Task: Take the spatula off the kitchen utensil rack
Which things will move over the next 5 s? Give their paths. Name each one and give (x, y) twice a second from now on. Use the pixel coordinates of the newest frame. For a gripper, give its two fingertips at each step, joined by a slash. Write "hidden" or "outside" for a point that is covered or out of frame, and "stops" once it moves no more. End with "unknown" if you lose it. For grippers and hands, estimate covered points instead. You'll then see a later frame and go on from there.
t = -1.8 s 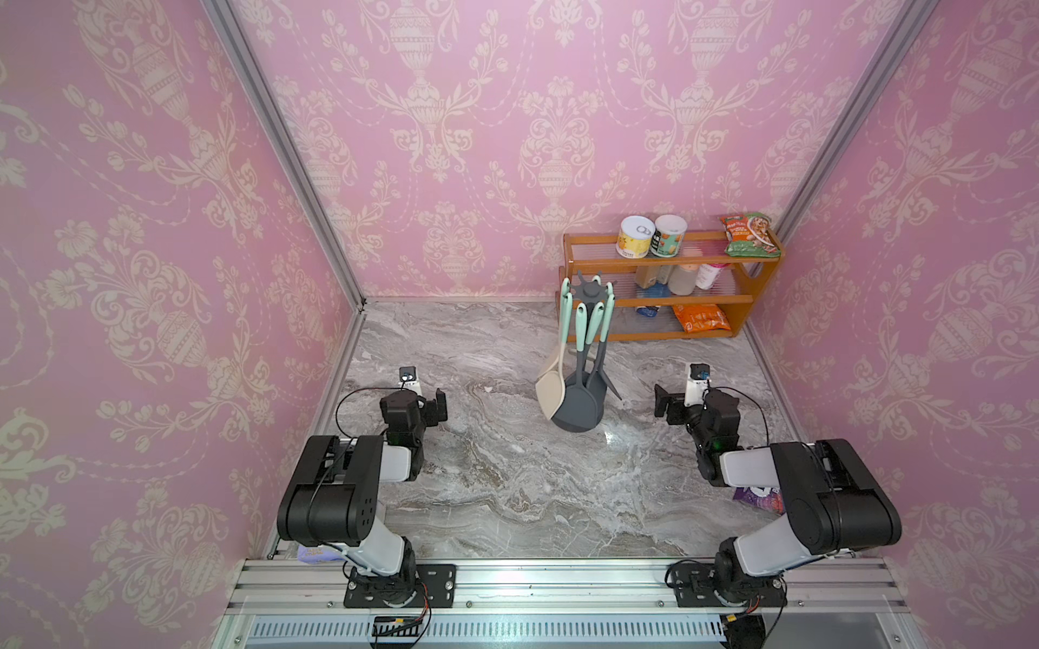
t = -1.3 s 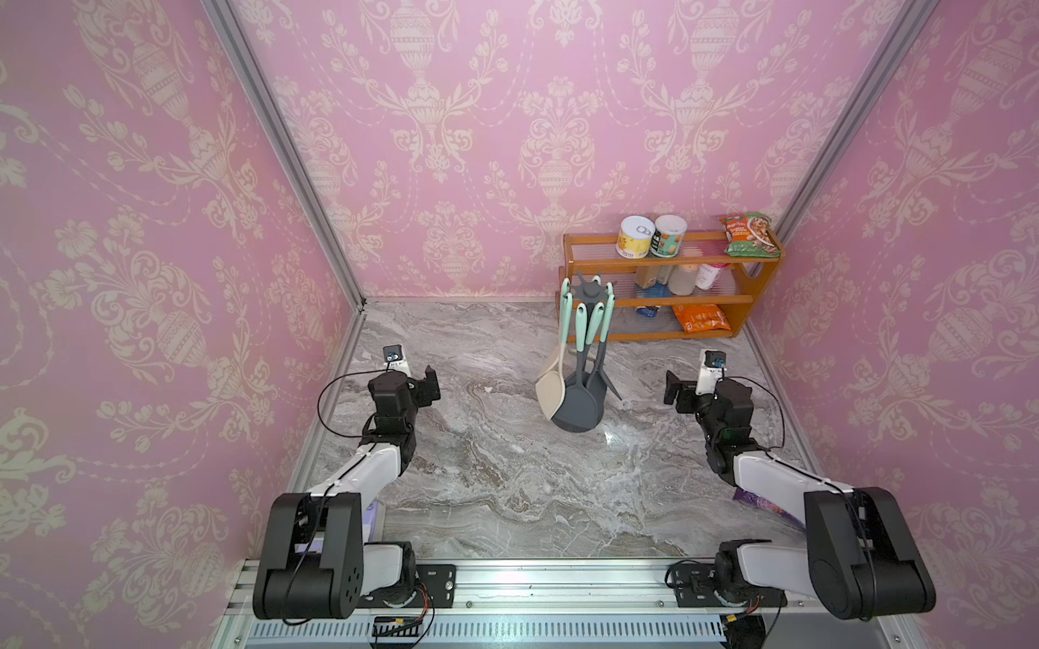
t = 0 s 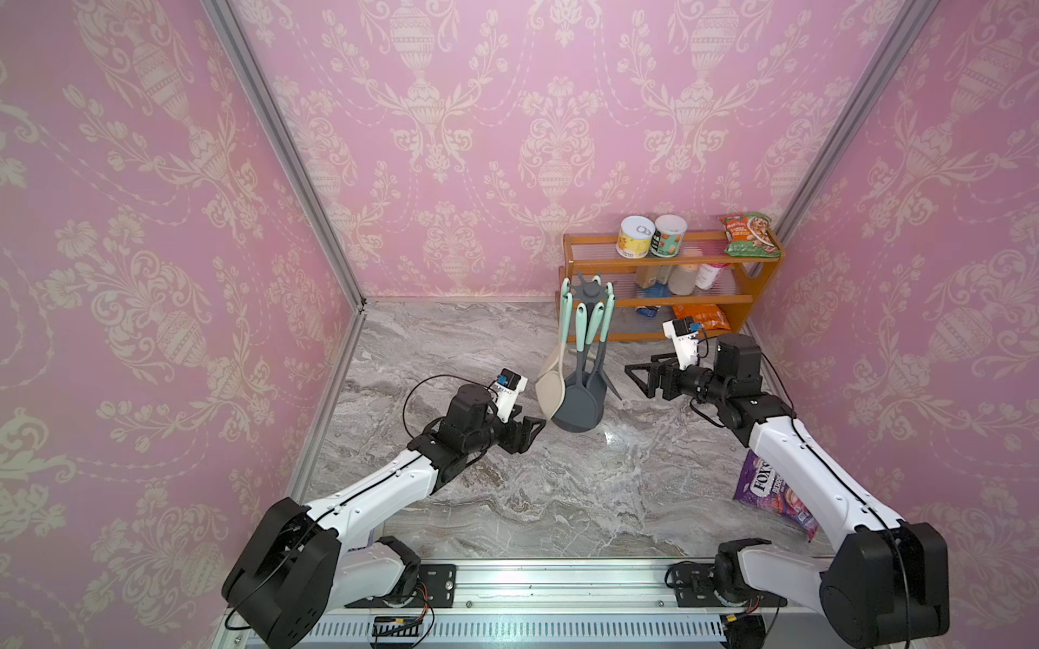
cream spatula with mint handle: (555, 357) (555, 357) (555, 357) (556, 359) (557, 364) (558, 368) (556, 361) (553, 353) (550, 346) (545, 341) (540, 337)
robot's left gripper: (522, 409)/(544, 423) (537, 357)/(562, 373) (546, 347)/(571, 363) (549, 344)/(573, 361) (549, 342)/(574, 359) (551, 340)/(575, 356) (566, 342)/(581, 354) (566, 341)/(572, 346) (557, 332)/(562, 335) (545, 329)/(550, 333) (542, 328)/(546, 331)
robot's right gripper: (625, 368)/(650, 359) (605, 361)/(627, 348) (599, 351)/(620, 337) (600, 348)/(611, 339) (607, 342)/(612, 338) (612, 351)/(626, 340) (616, 357)/(631, 346) (611, 358)/(625, 349) (611, 359)/(625, 349) (611, 358)/(626, 349) (613, 368)/(632, 353)

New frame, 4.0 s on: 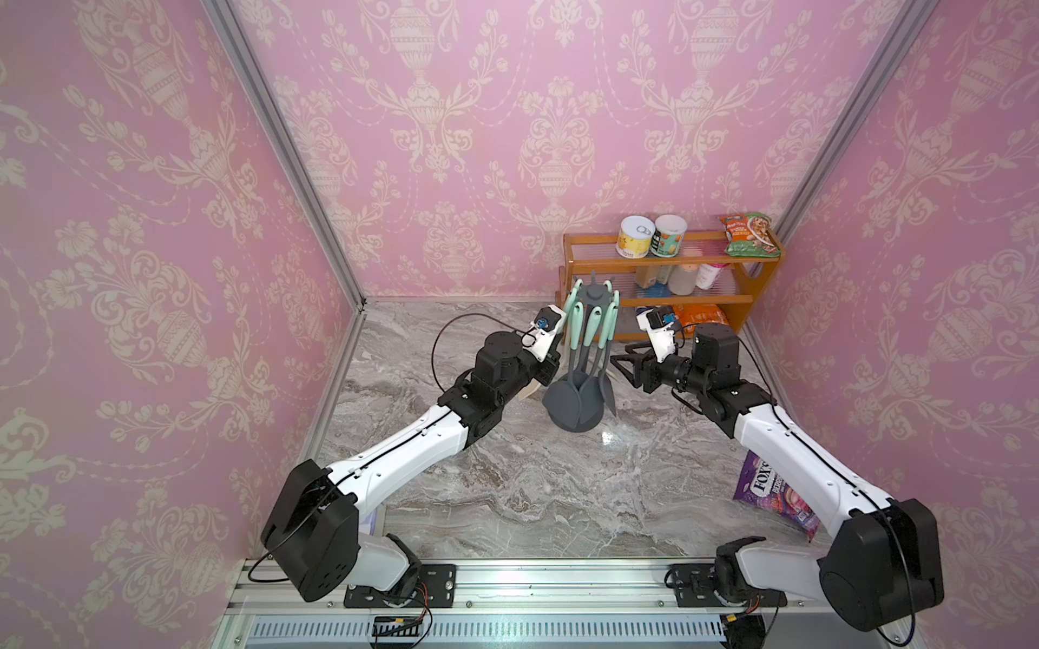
cream spatula with mint handle: (550, 346) (545, 341) (540, 337) (536, 337) (532, 337) (527, 333) (521, 329) (478, 304) (429, 337) (416, 351) (422, 364)
robot's left gripper: (557, 332)/(562, 335) (545, 329)/(550, 333) (542, 328)/(546, 331) (538, 325)/(542, 328) (541, 320)/(545, 323) (541, 320)/(545, 323) (530, 308)/(534, 310) (476, 277)/(481, 278) (424, 311)/(429, 311) (401, 336)/(405, 336) (416, 346)/(420, 347)
robot's right gripper: (611, 359)/(625, 349) (611, 358)/(626, 349) (613, 368)/(632, 353) (602, 363)/(619, 345) (597, 353)/(614, 336) (599, 341)/(605, 335) (601, 338)/(603, 336) (593, 351)/(614, 332) (596, 360)/(620, 338) (602, 365)/(627, 342) (603, 367)/(629, 345)

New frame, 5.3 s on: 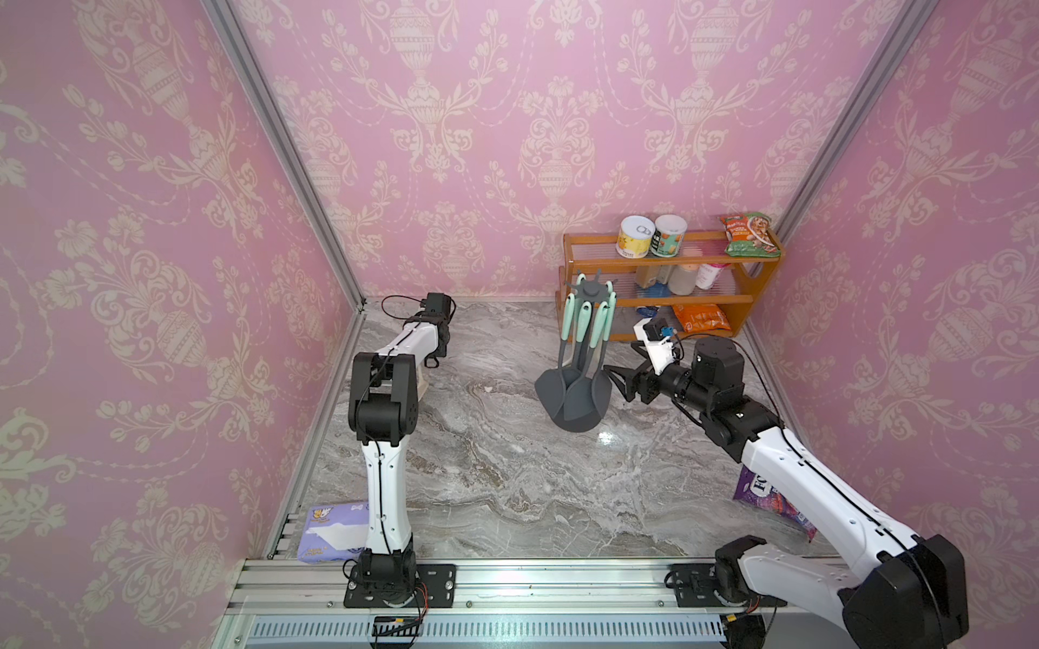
small grey spatula with mint handle: (606, 341) (606, 341) (606, 341) (606, 341) (608, 346) (611, 354) (623, 356) (636, 355) (645, 357) (654, 364) (630, 355)
robot's left gripper: (416, 349)/(420, 349) (420, 354)/(432, 354) (434, 320)/(458, 317) (522, 324)/(539, 331) (528, 317)/(546, 328) (537, 322)/(555, 336) (557, 334)/(578, 354) (559, 330)/(581, 349) (556, 328)/(579, 346) (544, 330)/(568, 351) (570, 358)/(594, 385)
robot's right gripper: (604, 367)/(631, 345) (604, 369)/(631, 347) (604, 370)/(630, 348) (597, 346)/(621, 322) (599, 337)/(610, 326) (605, 332)/(609, 328) (614, 334)/(618, 330) (623, 332)/(627, 327) (636, 330)/(641, 326) (646, 344)/(651, 340) (630, 324)/(636, 321)

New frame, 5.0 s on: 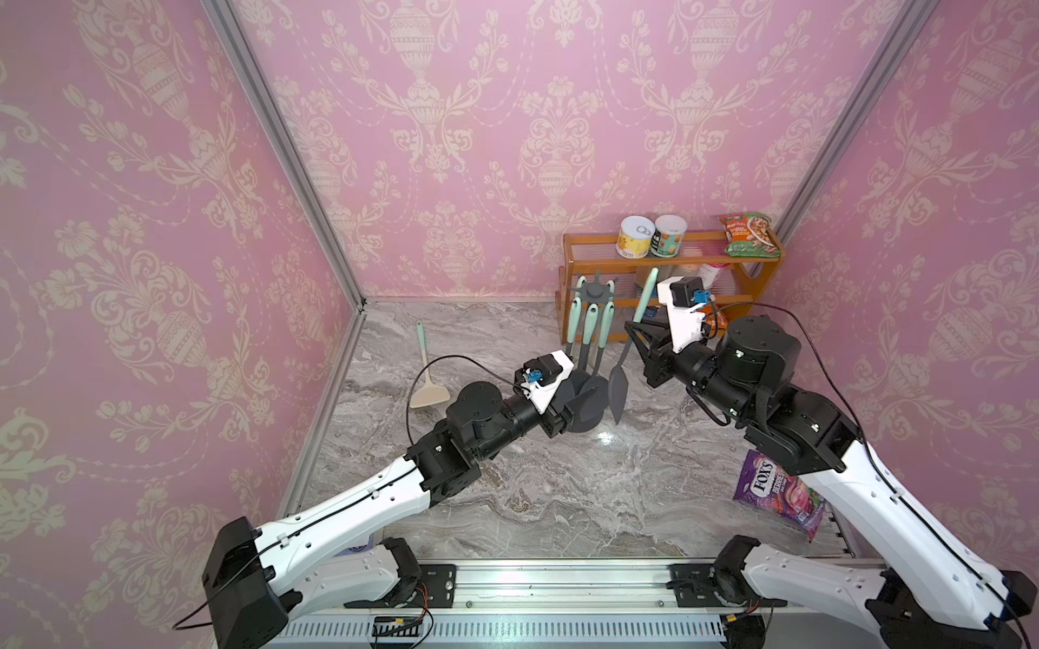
small grey spatula with mint handle: (628, 354) (616, 346) (612, 341) (602, 341) (529, 335) (467, 336) (459, 352) (458, 355) (459, 358) (462, 366) (464, 367)
robot's left gripper: (573, 360)/(597, 388) (591, 354)/(616, 381) (600, 352)/(614, 366) (599, 353)/(603, 357) (515, 344)/(519, 347) (469, 333)/(471, 333) (452, 346)/(454, 344) (461, 349)/(462, 348) (462, 357)/(463, 356) stops
robot's right gripper: (626, 324)/(632, 321) (608, 327)/(615, 325) (612, 324)/(619, 321) (608, 326)/(615, 323) (595, 331)/(622, 319) (615, 323)/(644, 313) (606, 335)/(632, 328) (600, 334)/(626, 328) (614, 339)/(642, 332) (622, 348)/(651, 341) (626, 349)/(656, 344)

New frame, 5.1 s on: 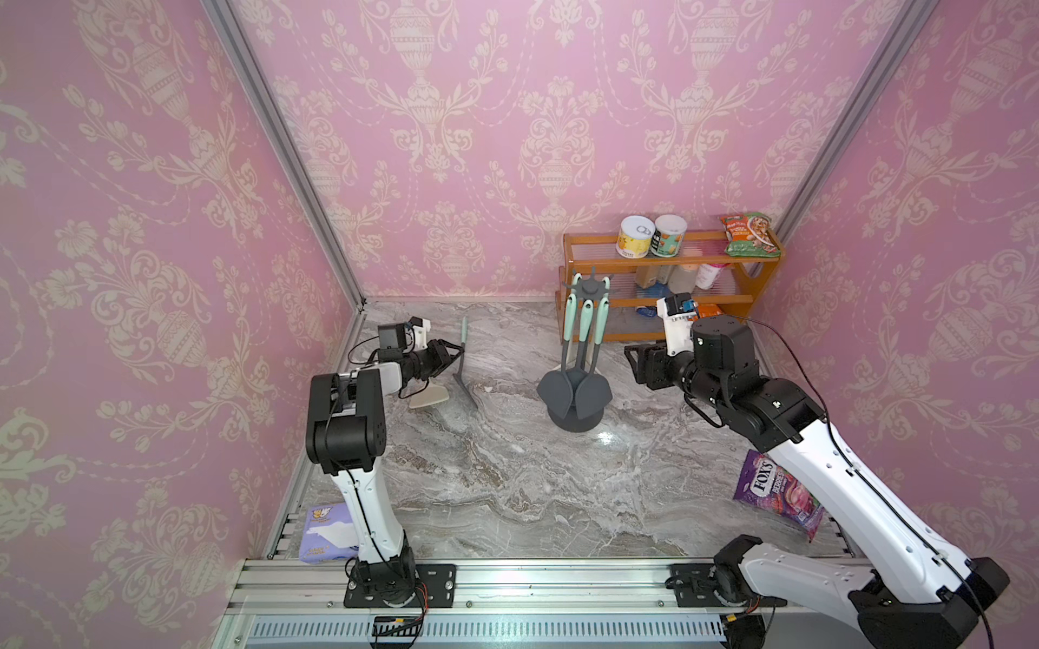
wide grey spatula with mint handle: (560, 363) (560, 363) (560, 363) (560, 363) (560, 363) (560, 363) (559, 363) (552, 363) (532, 368) (522, 368) (511, 352)
robot's left gripper: (455, 357)/(463, 349) (434, 323)/(448, 317) (484, 343)/(498, 341) (526, 337)/(541, 350) (538, 331)/(554, 345) (557, 330)/(571, 347) (570, 327)/(577, 335) (572, 326)/(576, 330) (558, 326)/(563, 330) (544, 328)/(549, 332) (510, 311)/(516, 314)
robot's right gripper: (626, 349)/(656, 344) (620, 352)/(649, 346) (603, 374)/(629, 363) (594, 372)/(617, 355) (588, 356)/(610, 338) (584, 348)/(603, 332) (591, 334)/(601, 326) stops

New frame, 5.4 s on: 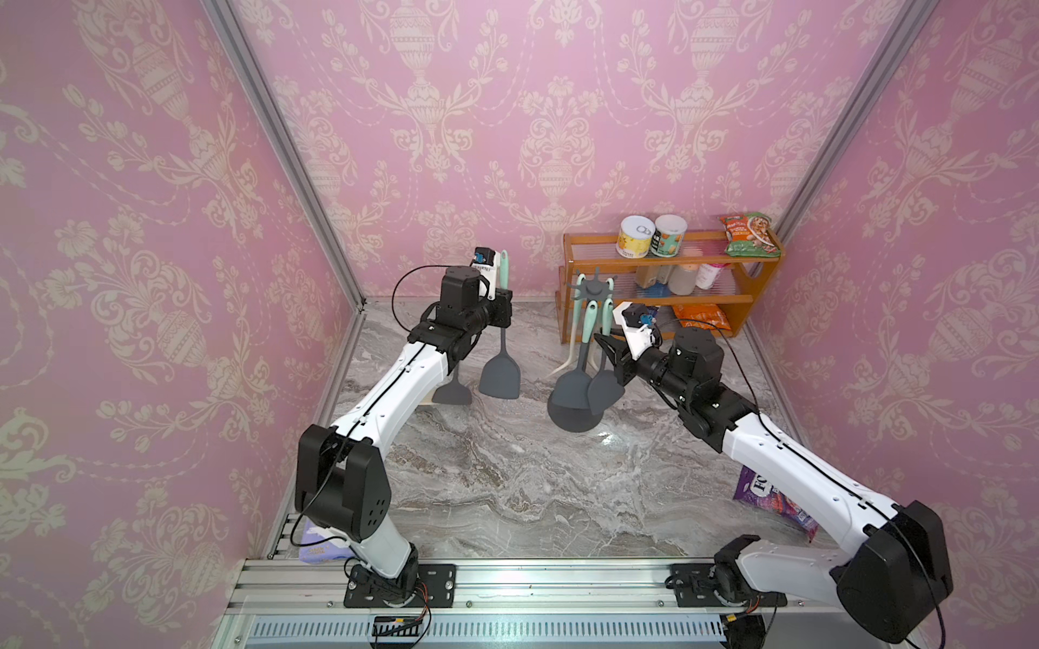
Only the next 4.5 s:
wide grey spatula with mint handle: (502, 337) (498, 344) (495, 350) (491, 355) stops
robot's left gripper: (504, 293)/(510, 294) (504, 313)/(509, 313) (495, 315)/(500, 314) (492, 326)/(497, 326) (485, 327)/(492, 326) (487, 329)/(497, 327) (490, 300)/(504, 299) (531, 323)/(546, 331) (551, 316)/(564, 331) (564, 313)/(578, 329)

